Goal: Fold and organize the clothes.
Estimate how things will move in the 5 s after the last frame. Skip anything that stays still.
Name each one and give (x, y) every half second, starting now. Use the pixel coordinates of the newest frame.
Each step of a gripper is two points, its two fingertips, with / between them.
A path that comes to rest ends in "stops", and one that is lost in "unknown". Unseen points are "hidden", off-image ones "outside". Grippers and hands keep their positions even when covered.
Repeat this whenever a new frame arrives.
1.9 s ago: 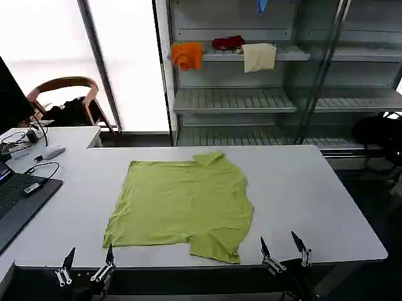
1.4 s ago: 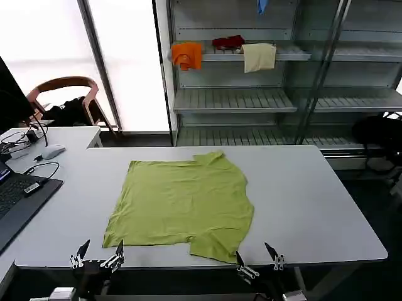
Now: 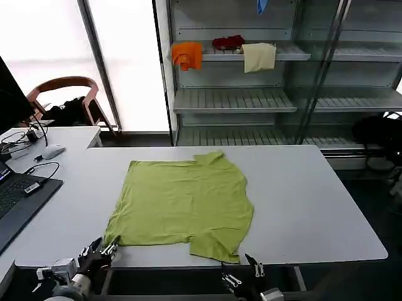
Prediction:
green T-shirt: (185, 205) (185, 205) (185, 205) (185, 205) (185, 205) (185, 204) (186, 194) (186, 188) stops
robot's left gripper: (106, 239)/(117, 238) (106, 239)/(117, 238) (105, 238)/(116, 237) (106, 238)/(115, 237) (112, 238)/(112, 238) (112, 226)/(112, 226) (112, 204)/(112, 204) (113, 193)/(113, 193) (119, 193)/(120, 193) (121, 195)/(122, 195) (109, 192)/(130, 190)
robot's right gripper: (224, 258)/(239, 252) (221, 255)/(241, 248) (217, 257)/(237, 249) (228, 251)/(228, 251) (228, 250)/(228, 250) (231, 237)/(231, 237) (236, 212)/(236, 212) (231, 195)/(231, 195) (233, 189)/(233, 189) (233, 190)/(233, 190) (225, 194)/(244, 187)

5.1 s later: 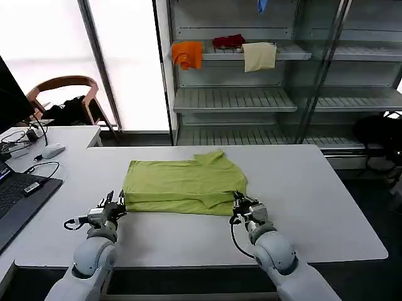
green T-shirt: (186, 186) (186, 186) (186, 186) (186, 186) (186, 187) (186, 191) (186, 196) (184, 208) (181, 222) (180, 226) (180, 226)
robot's left gripper: (108, 192)/(129, 190) (101, 191)/(124, 190) (111, 199)/(133, 197) (115, 203)/(133, 202) (125, 205)/(125, 205) (123, 206)/(123, 206) (117, 210)/(117, 210) (105, 229)/(106, 229) (82, 255)/(110, 249) (74, 254)/(104, 249) (83, 220)/(114, 219)
robot's right gripper: (226, 193)/(246, 186) (236, 191)/(256, 185) (233, 205)/(253, 199) (234, 210)/(245, 207) (238, 210)/(242, 209) (242, 209)/(242, 209) (247, 214)/(247, 214) (249, 232)/(249, 232) (240, 249)/(261, 240) (248, 255)/(271, 246) (252, 211)/(277, 205)

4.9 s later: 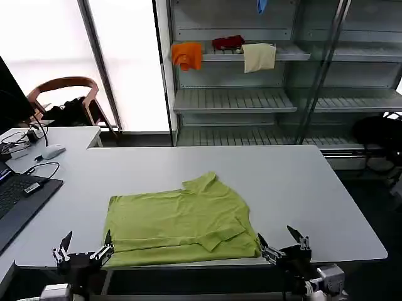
green T-shirt: (180, 226) (180, 226) (180, 226) (180, 226) (179, 225) (179, 225) (178, 224) (177, 221) (177, 226) (178, 231) (181, 234)
robot's left gripper: (78, 231)/(109, 229) (101, 193)/(127, 193) (99, 192)/(122, 192) (102, 196)/(123, 196) (114, 199)/(116, 199) (119, 202)/(119, 202) (118, 194)/(118, 194) (112, 186)/(112, 186) (109, 197)/(109, 197) (110, 213)/(110, 213) (109, 222)/(110, 222)
robot's right gripper: (257, 222)/(282, 215) (222, 177)/(242, 171) (202, 174)/(219, 167) (200, 178)/(216, 171) (200, 182)/(214, 175) (206, 182)/(206, 182) (201, 178)/(201, 178) (201, 170)/(201, 170) (210, 180)/(210, 180) (216, 198)/(216, 198) (217, 211)/(217, 211)

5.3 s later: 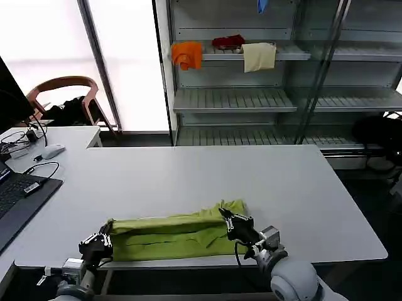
green T-shirt: (182, 235) (184, 235) (185, 235) (186, 235) (186, 235) (186, 235) (186, 235) (184, 234) (182, 233) (147, 231) (112, 228)
robot's left gripper: (110, 223)/(111, 223) (110, 224)/(111, 224) (93, 224)/(117, 229) (79, 213)/(104, 220) (89, 223)/(116, 224) (102, 233)/(126, 228) (108, 236)/(129, 229) (125, 236)/(125, 236) (116, 224)/(116, 224) (47, 212)/(47, 212) (58, 193)/(59, 193)
robot's right gripper: (220, 208)/(220, 208) (223, 213)/(223, 213) (225, 211)/(247, 206) (244, 196)/(268, 195) (256, 203)/(280, 200) (267, 210)/(290, 204) (276, 212)/(300, 206) (280, 209)/(304, 203) (279, 206)/(303, 201) (272, 204)/(296, 198) (271, 204)/(295, 198)

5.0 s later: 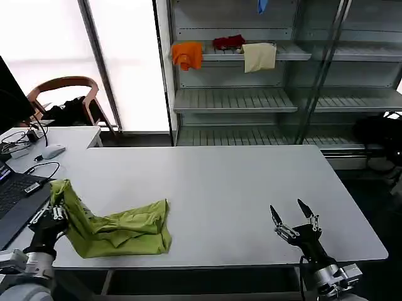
green T-shirt: (112, 228) (132, 229) (133, 231) (133, 231) (134, 231) (134, 231) (134, 231) (134, 231) (134, 231) (138, 229) (136, 226)
robot's left gripper: (58, 193)/(59, 193) (130, 202)/(131, 202) (153, 209)/(154, 209) (141, 209)/(162, 214) (145, 207)/(169, 213) (160, 203)/(185, 211) (102, 211)/(128, 213) (85, 223)/(108, 219) (93, 230)/(115, 225) (117, 227)/(117, 227) (112, 220)/(112, 220)

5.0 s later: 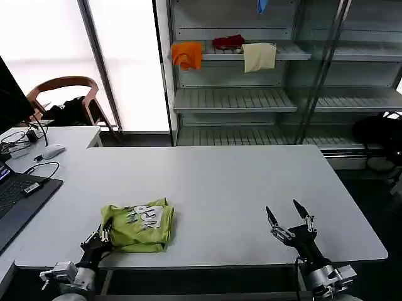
green T-shirt: (136, 226) (112, 219) (89, 211) (90, 206) (128, 204) (160, 203) (175, 204) (177, 205) stops
robot's left gripper: (112, 220)/(112, 220) (79, 204)/(79, 204) (41, 164)/(41, 164) (114, 194)/(114, 194) (155, 197)/(156, 197) (175, 180)/(196, 190) (175, 157)/(198, 166) (140, 165)/(166, 171) (121, 185)/(148, 190) (115, 193)/(143, 196) (116, 195)/(143, 199)
robot's right gripper: (267, 205)/(290, 199) (266, 204)/(290, 197) (269, 203)/(293, 197) (267, 203)/(291, 197) (262, 203)/(285, 196) (255, 202)/(279, 195) (247, 201)/(270, 194) (233, 197)/(254, 191) (218, 197)/(238, 193) (207, 195)/(220, 192) (210, 193)/(210, 193)

